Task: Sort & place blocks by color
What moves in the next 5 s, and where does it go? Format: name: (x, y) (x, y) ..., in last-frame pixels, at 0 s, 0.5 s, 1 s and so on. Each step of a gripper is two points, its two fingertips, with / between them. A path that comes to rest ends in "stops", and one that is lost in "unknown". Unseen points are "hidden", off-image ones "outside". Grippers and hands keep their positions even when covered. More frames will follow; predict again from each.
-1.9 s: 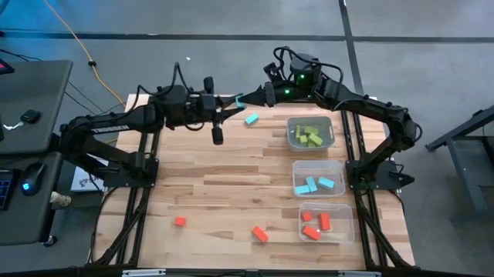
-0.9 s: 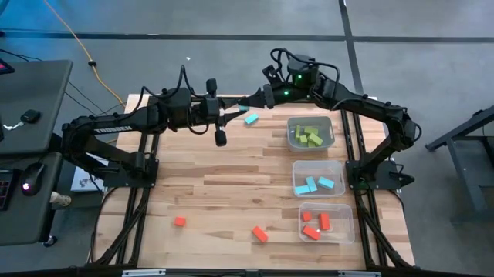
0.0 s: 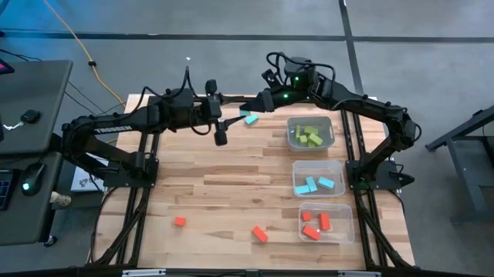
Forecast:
light blue block: (245, 110) (251, 121) hidden hidden hidden hidden (310, 183) stops
robot's left gripper: (243, 101)/(246, 113) (239, 104)/(242, 117) (236, 110)/(238, 121) (232, 113)/(234, 125) (229, 116)/(231, 127) (229, 116)/(231, 127) (228, 116)/(231, 127) (228, 116)/(231, 127) (228, 116)/(232, 126) (224, 117)/(227, 127) (210, 121)/(214, 131)
robot's right gripper: (240, 109)/(241, 109) (246, 120)/(248, 119) (265, 140)/(269, 137) (292, 147)/(297, 143) (309, 162)/(314, 157) (309, 177)/(314, 173) (307, 184)/(311, 181) (306, 185)/(312, 181) (305, 190)/(314, 184) (301, 184)/(310, 178) (293, 181)/(303, 175)

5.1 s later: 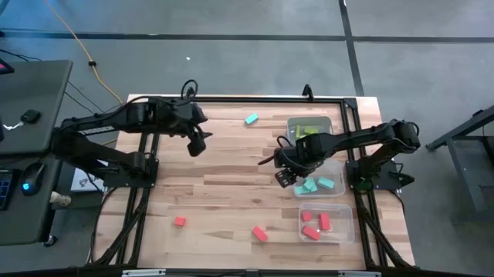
robot's left gripper: (208, 123)/(212, 133) (202, 138)/(206, 146) (199, 151)/(203, 158) (184, 162)/(189, 170) (181, 171)/(186, 179) stops
robot's right gripper: (290, 181)/(299, 175) (264, 182)/(271, 175) (238, 179)/(240, 171) (245, 200)/(247, 191) (249, 214)/(253, 205) (254, 222)/(259, 213) (247, 224)/(252, 215) (252, 225)/(258, 215) (255, 231)/(262, 222) (256, 237)/(264, 227) (260, 242)/(267, 234)

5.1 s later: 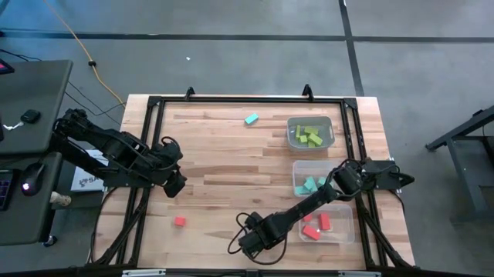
robot's right gripper: (261, 241)/(269, 233) (263, 239)/(267, 235) (267, 230)/(270, 226) (280, 215)/(283, 210) (294, 207)/(298, 203) (320, 204)/(324, 201) (325, 225)/(330, 222) (327, 230)/(332, 227) (326, 232)/(333, 228) (325, 233)/(334, 228) (319, 228)/(329, 222)

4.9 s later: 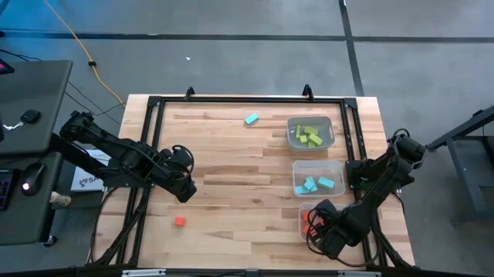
robot's left gripper: (188, 174)/(194, 182) (184, 172)/(190, 180) (185, 163)/(192, 171) (190, 148)/(197, 156) (205, 125)/(212, 132) (210, 109)/(215, 116) (219, 98)/(226, 106) (236, 112)/(241, 119) (245, 110)/(250, 117) (245, 117)/(249, 124) (247, 116)/(251, 123)
robot's right gripper: (322, 230)/(331, 224) (312, 219)/(322, 214) (307, 209)/(317, 203) (300, 187)/(309, 182) (293, 164)/(303, 160) (284, 152)/(294, 149) (277, 134)/(287, 132) (278, 127)/(288, 125) stops

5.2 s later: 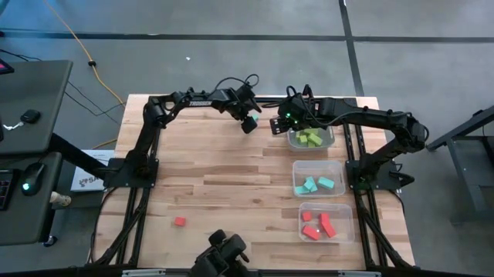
light blue block: (252, 119) (251, 118) (251, 117) (251, 116) (250, 113) (249, 107) (247, 89) (252, 96) (255, 99) (257, 101) (262, 112)
robot's left gripper: (246, 116)/(251, 124) (246, 117)/(250, 125) (247, 118)/(249, 122) (245, 121)/(245, 121) (244, 123)/(244, 123) (246, 112)/(246, 112) (243, 95)/(243, 95) (248, 101)/(248, 101) (254, 104)/(254, 104) (254, 105)/(254, 105) (252, 101)/(254, 108)
robot's right gripper: (279, 124)/(288, 121) (278, 123)/(288, 121) (277, 123)/(287, 121) (277, 123)/(287, 121) (277, 123)/(286, 121) (264, 123)/(272, 121) (256, 106)/(262, 106) (256, 97)/(262, 98) (257, 99)/(263, 100) (258, 101)/(259, 101) (261, 107)/(262, 107)

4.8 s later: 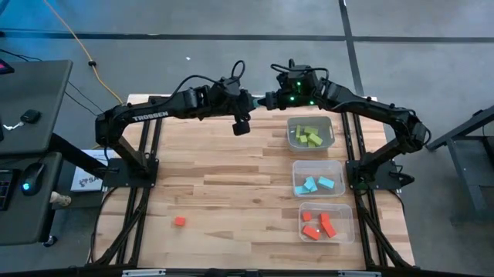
light blue block: (257, 102) (269, 127) hidden hidden hidden (311, 182) stops
robot's left gripper: (254, 102)/(254, 106) (244, 102)/(246, 112) (235, 101)/(238, 110) (225, 109)/(227, 118) (224, 110)/(228, 118) (216, 115)/(221, 122) (208, 125)/(213, 132) (194, 136)/(199, 143) (186, 158)/(190, 167) (177, 181)/(179, 192) (171, 205)/(170, 216)
robot's right gripper: (258, 103)/(259, 102) (267, 123)/(268, 123) (284, 151)/(286, 151) (305, 167)/(307, 167) (310, 170)/(312, 169) (304, 175)/(306, 174) (303, 176)/(306, 173) stops

